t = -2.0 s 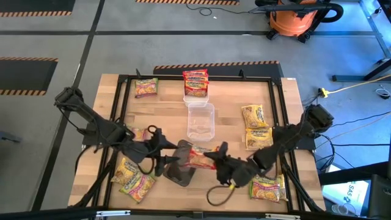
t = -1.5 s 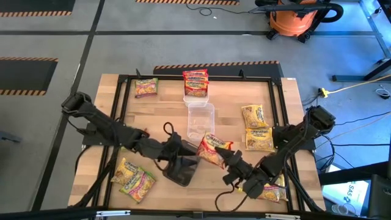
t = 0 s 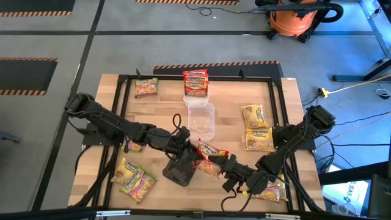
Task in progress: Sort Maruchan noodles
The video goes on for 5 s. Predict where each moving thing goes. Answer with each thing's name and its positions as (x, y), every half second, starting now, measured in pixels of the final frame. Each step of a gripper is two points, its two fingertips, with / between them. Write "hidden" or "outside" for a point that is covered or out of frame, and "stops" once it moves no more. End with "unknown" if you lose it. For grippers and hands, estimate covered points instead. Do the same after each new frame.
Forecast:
red noodle packet: (210, 159) (210, 153) (211, 150) (208, 140) (201, 131) (194, 125) (192, 127) stops
robot's left gripper: (204, 154)/(204, 158) (204, 145)/(205, 148) (204, 142)/(204, 145) (201, 133)/(201, 137) (192, 117)/(192, 122) (186, 118)/(186, 123) (186, 120)/(186, 125) (185, 125)/(185, 129) stops
robot's right gripper: (208, 158)/(208, 156) (209, 160)/(209, 155) (211, 156)/(212, 151) (212, 153)/(214, 148) (211, 154)/(214, 148) (204, 155)/(205, 142) (216, 141)/(217, 129) (211, 130)/(210, 118) (192, 131)/(193, 119) (189, 137)/(189, 125) (189, 131)/(188, 127)

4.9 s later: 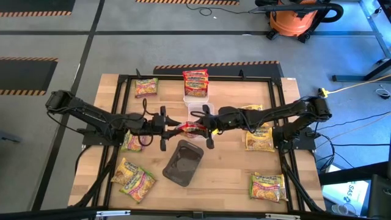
red noodle packet: (192, 129) (191, 123) (195, 86) (195, 88) (195, 90) (195, 93) stops
robot's left gripper: (185, 124)/(185, 129) (174, 122)/(175, 130) (172, 128)/(173, 135) (173, 129)/(175, 136) (173, 128)/(175, 135) (173, 127)/(175, 135) (174, 128)/(176, 135) (178, 125)/(181, 131) (181, 121)/(183, 127) (170, 133)/(172, 139) (168, 159)/(168, 165)
robot's right gripper: (189, 132)/(188, 128) (191, 124)/(192, 120) (196, 89)/(196, 86) (195, 88)/(196, 85) (195, 93)/(195, 90) (194, 94)/(195, 87) (205, 97)/(205, 91) (220, 123)/(220, 121) (211, 121)/(211, 120) (215, 132)/(215, 132) (206, 165)/(206, 165)

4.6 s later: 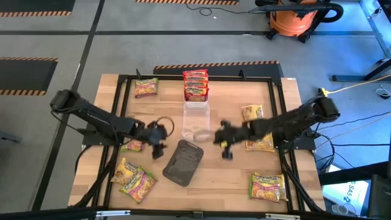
yellow noodle packet: (260, 139) (260, 139) (260, 139) (260, 139) (260, 139) (258, 139) (244, 152) (229, 166) (230, 164) stops
dark gray plastic container: (183, 163) (187, 163) (191, 162) (194, 158) stops
robot's left gripper: (166, 140)/(168, 147) (169, 161)/(169, 168) (177, 157)/(178, 164) (179, 152)/(180, 159) (175, 161)/(177, 168) (175, 165)/(176, 172) (174, 174)/(174, 181) (187, 179)/(186, 188) (221, 179)/(222, 188) (228, 169)/(230, 177) (225, 168)/(227, 176)
robot's right gripper: (213, 143)/(213, 143) (205, 165)/(205, 165) (205, 156)/(205, 156) (212, 148)/(212, 148) (244, 142)/(245, 140) (250, 141)/(260, 133) (235, 157)/(242, 148) (228, 169)/(231, 158) (242, 163)/(247, 153) (241, 163)/(245, 155) (236, 162)/(240, 156)

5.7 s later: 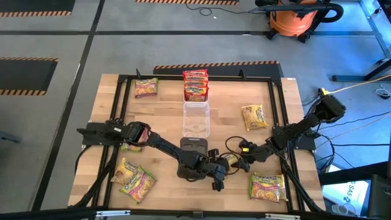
yellow noodle packet: (232, 162) (232, 162) (237, 170) (220, 154) (215, 148) (209, 142) (208, 141) (206, 137) (202, 124) (197, 108) (197, 107)
robot's left gripper: (226, 165)/(227, 173) (226, 166)/(228, 174) (209, 170)/(209, 179) (197, 159)/(197, 168) (199, 142)/(199, 152) (207, 136)/(207, 148) (208, 138)/(208, 146) (206, 139)/(205, 144) (192, 112)/(192, 117) (192, 106)/(192, 110) (194, 108)/(194, 112)
robot's right gripper: (230, 166)/(233, 161) (231, 166)/(231, 163) (236, 171)/(235, 168) (222, 158)/(222, 153) (212, 145)/(212, 141) (211, 144)/(211, 139) (210, 144)/(210, 139) (211, 145)/(212, 135) (226, 140)/(228, 129) stops

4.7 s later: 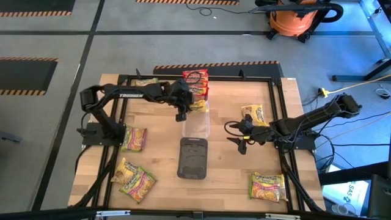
yellow noodle packet: (197, 106) (197, 107) (197, 109) (197, 109) (197, 109) (196, 117) (195, 125) (195, 125) (195, 125) (196, 126) (199, 129)
robot's left gripper: (192, 106)/(192, 110) (194, 109)/(194, 113) (194, 104)/(194, 111) (193, 104)/(194, 110) (193, 104)/(194, 110) (193, 109)/(194, 115) (194, 115)/(194, 122) (201, 115)/(201, 121) (200, 119)/(200, 125) (200, 124)/(200, 124) (202, 123)/(202, 123)

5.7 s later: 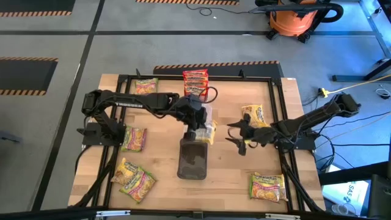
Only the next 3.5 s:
yellow noodle packet: (202, 132) (204, 138) (207, 140) (206, 139) (207, 134) (209, 131) (208, 132) (206, 123)
robot's left gripper: (206, 127)/(206, 127) (210, 135)/(210, 135) (209, 137)/(209, 137) (210, 136)/(210, 137) (206, 114)/(206, 122) (209, 125)/(208, 136) (210, 128)/(209, 138) (208, 129)/(208, 134)
robot's right gripper: (225, 138)/(227, 127) (218, 147)/(217, 138) (209, 146)/(207, 140) (208, 144)/(208, 142) (215, 137)/(216, 134) (215, 135)/(216, 131) (214, 135)/(215, 132) (214, 139)/(216, 131)

